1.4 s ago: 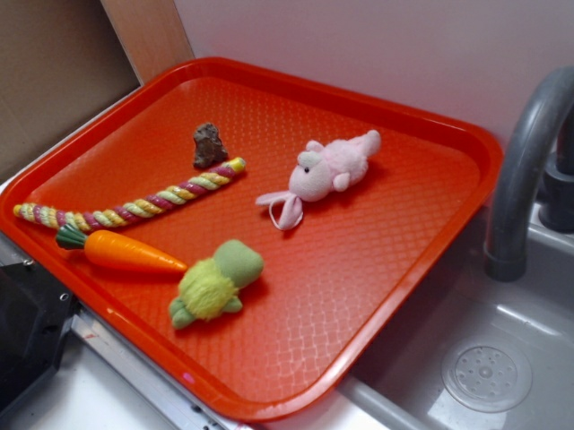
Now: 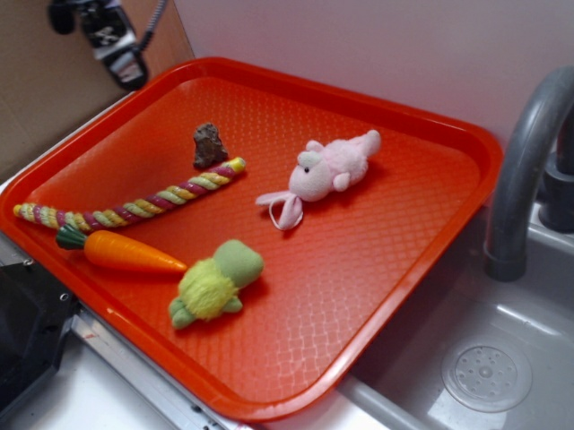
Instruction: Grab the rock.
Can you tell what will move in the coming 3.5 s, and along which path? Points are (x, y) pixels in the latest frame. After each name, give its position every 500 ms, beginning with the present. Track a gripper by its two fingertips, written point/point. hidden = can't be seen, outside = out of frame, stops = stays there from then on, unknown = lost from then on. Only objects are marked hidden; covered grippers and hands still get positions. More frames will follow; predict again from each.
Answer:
brown rock: (209, 148) (209, 148) (209, 148) (209, 148) (209, 148) hidden hidden (196, 154)
robot's right gripper: (135, 35)/(148, 65) (190, 60)/(201, 90) (207, 77)/(213, 110) (218, 113)/(221, 147) (219, 131)/(220, 165) (220, 137)/(221, 167) (221, 141)/(223, 169) (213, 135)/(217, 163)

